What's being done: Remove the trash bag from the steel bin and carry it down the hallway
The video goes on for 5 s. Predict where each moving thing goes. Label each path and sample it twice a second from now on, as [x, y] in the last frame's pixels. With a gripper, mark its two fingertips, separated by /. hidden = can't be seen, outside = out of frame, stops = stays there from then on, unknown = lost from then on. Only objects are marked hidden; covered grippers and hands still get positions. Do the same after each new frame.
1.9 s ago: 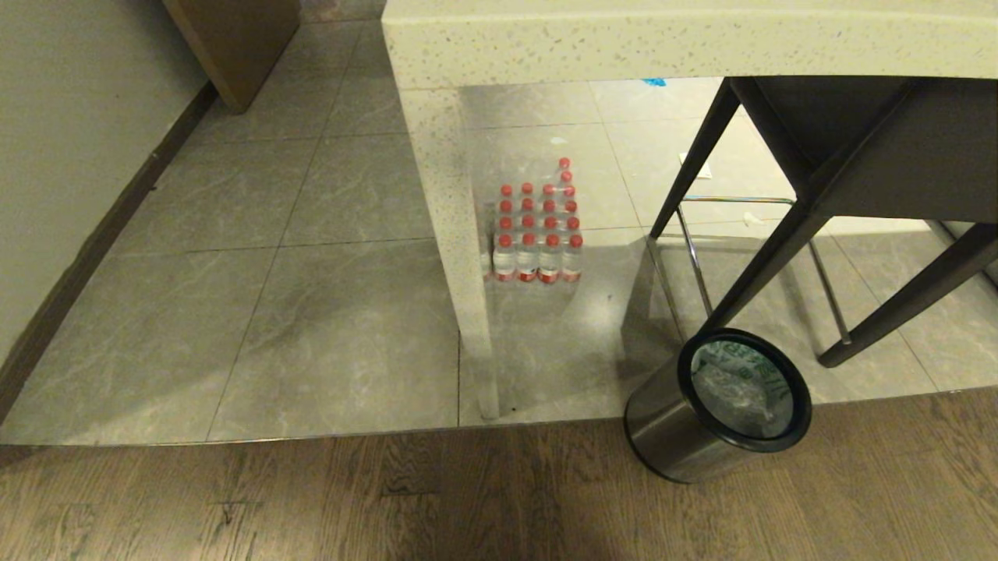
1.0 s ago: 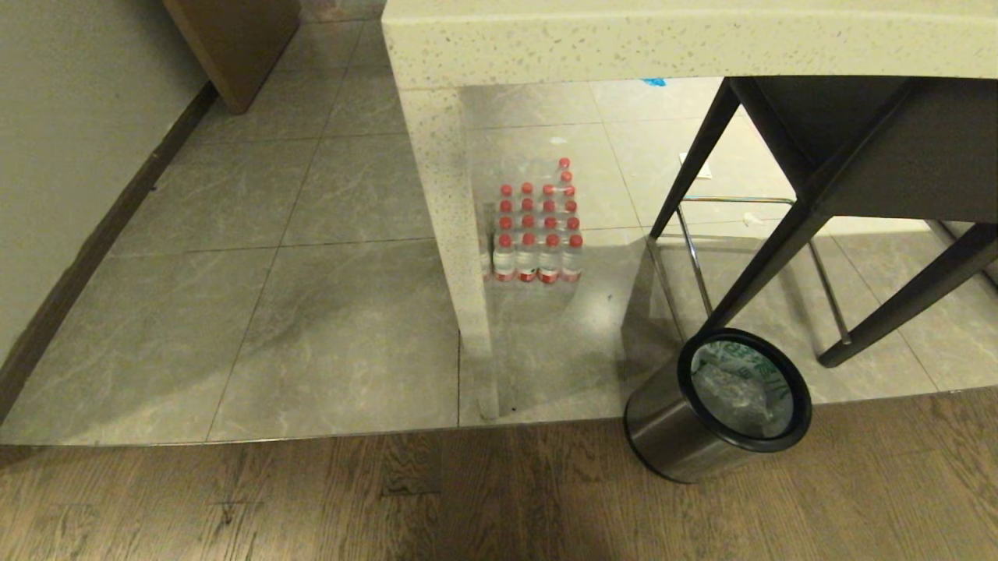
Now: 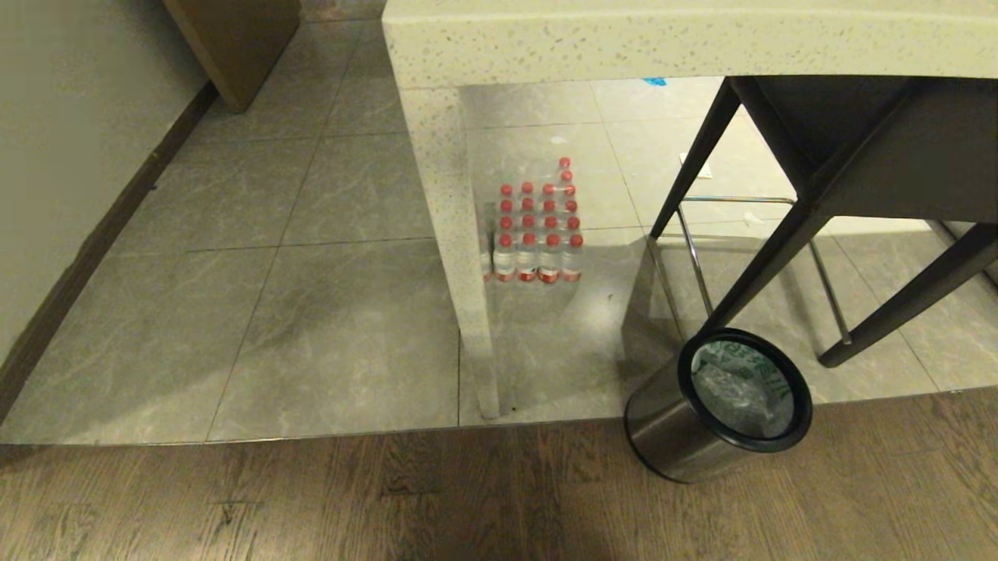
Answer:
robot's right gripper: outside outside outside [792, 421]/[802, 423] [685, 385]/[729, 378] [665, 399]/[719, 392] [673, 404]/[708, 399] [689, 394]/[704, 391] [709, 379]/[715, 378] [731, 377]/[733, 377] [686, 390]/[719, 385]

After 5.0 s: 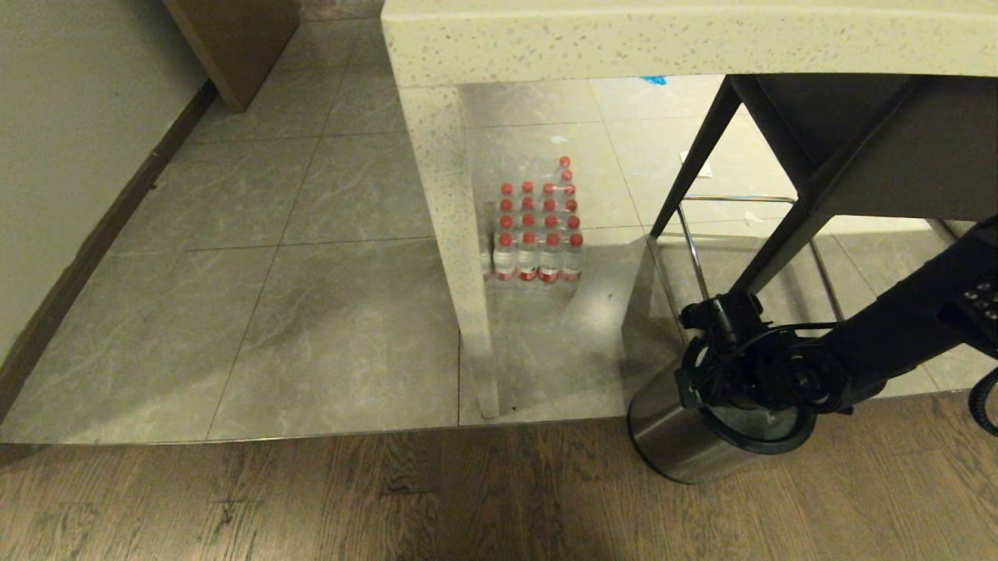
steel bin outer sleeve with black rim: [722, 407] [722, 407] [724, 406] [726, 405] [747, 406] [788, 397] [856, 369] [918, 388] [954, 443] [957, 448] [942, 430]
robot's right gripper: [686, 390]/[719, 385] [647, 392]/[695, 388] [650, 391]/[682, 388] [665, 386]/[678, 385] [696, 389]/[711, 388] [733, 363]/[750, 362] [821, 324]/[843, 323] [953, 321]/[982, 319] outside [995, 372]/outside [967, 363]/[988, 370]

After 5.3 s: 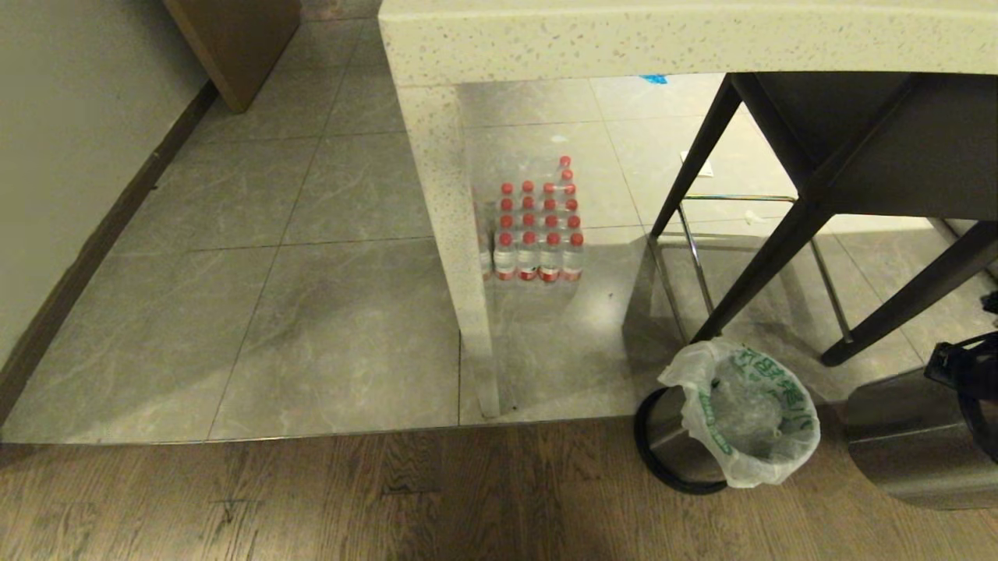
steel bin outer sleeve with black rim: [934, 436] [927, 440] [919, 453] [916, 463] stops
robot's right gripper: [942, 375]/[961, 381] [926, 387]/[942, 395] [934, 403]/[947, 411] [921, 408]/[962, 432] [925, 410]/[949, 423] [856, 427]/[858, 428] [808, 418]/[810, 418] [784, 396]/[786, 396] [739, 384]/[771, 385] [700, 376]/[747, 375] [700, 373]/[753, 368]

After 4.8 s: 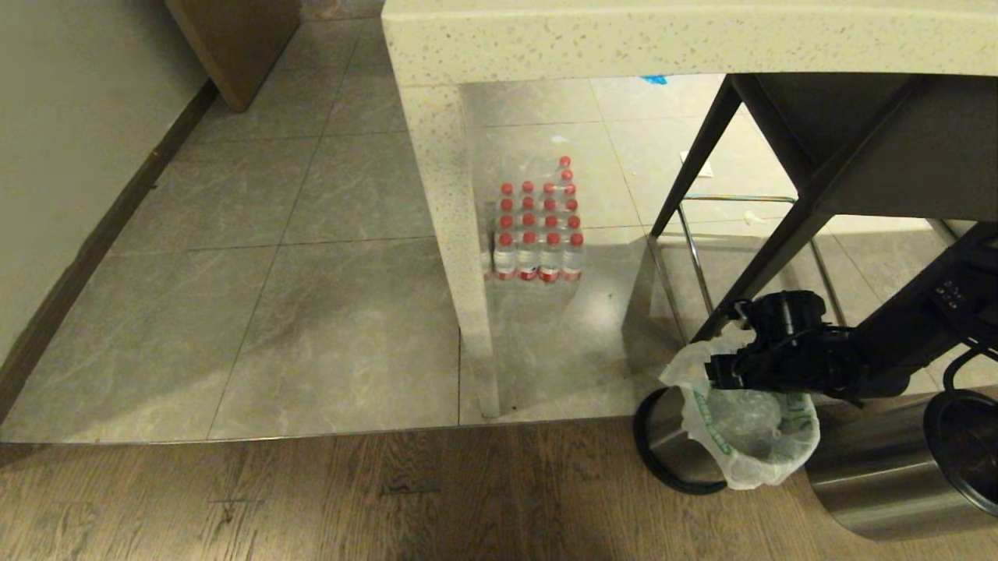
robot's right gripper: [695, 375]/[746, 371] [722, 384]/[774, 367] [728, 394]/[777, 370] [713, 396]/[758, 372] [698, 396]/[740, 372] [689, 390]/[729, 365] [688, 383]/[714, 367] [711, 376]/[712, 376] [748, 390]/[749, 390] [788, 410]/[789, 409] [793, 422]/[794, 421]

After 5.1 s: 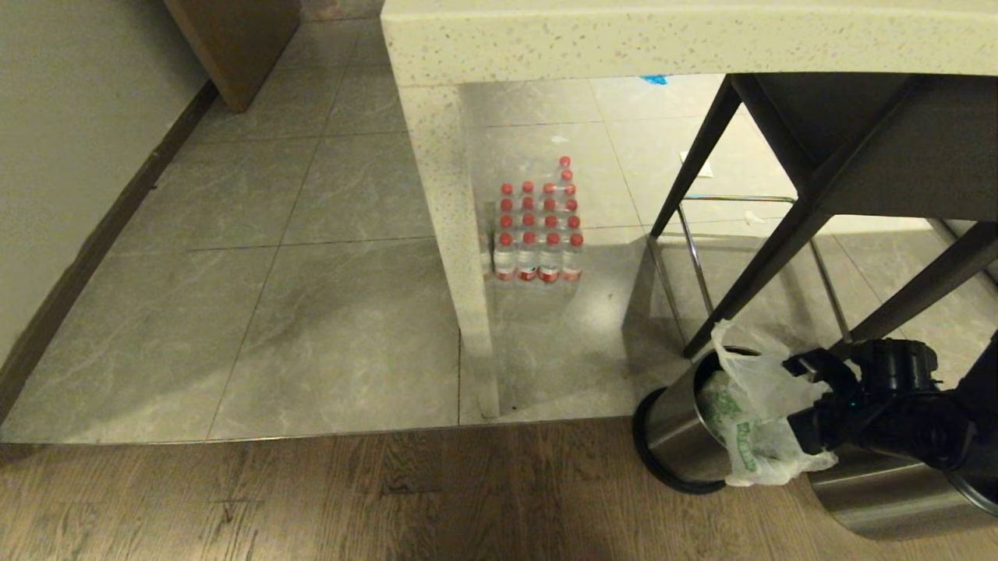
robot's right gripper: [796, 419]/[797, 418] [802, 418]/[803, 417] [797, 406]/[799, 406] [799, 401]/[807, 400] [788, 410]/[832, 406] [791, 407]/[851, 405] [793, 382]/[860, 384] [789, 409]/[858, 412] [788, 436]/[858, 439] [774, 419]/[841, 421] [766, 413]/[831, 415]

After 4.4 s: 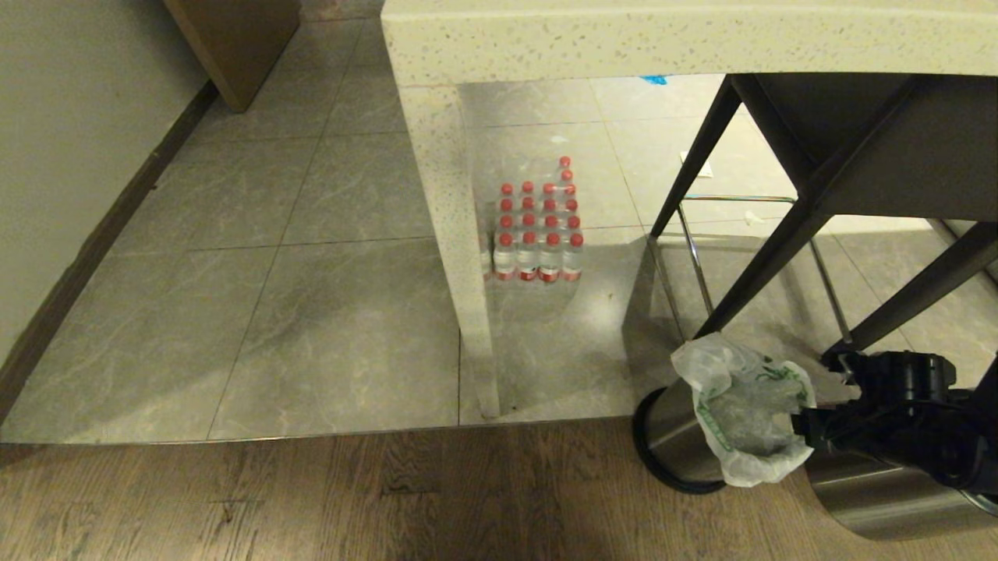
robot's right gripper: [778, 423]/[845, 426] [767, 413]/[831, 415] [765, 416]/[829, 418] [765, 416]/[829, 418] [765, 416]/[829, 418] [765, 416]/[829, 418] [765, 416]/[829, 418] [765, 416]/[829, 418] [765, 416]/[829, 418] [765, 416]/[829, 418] [769, 445]/[838, 448]

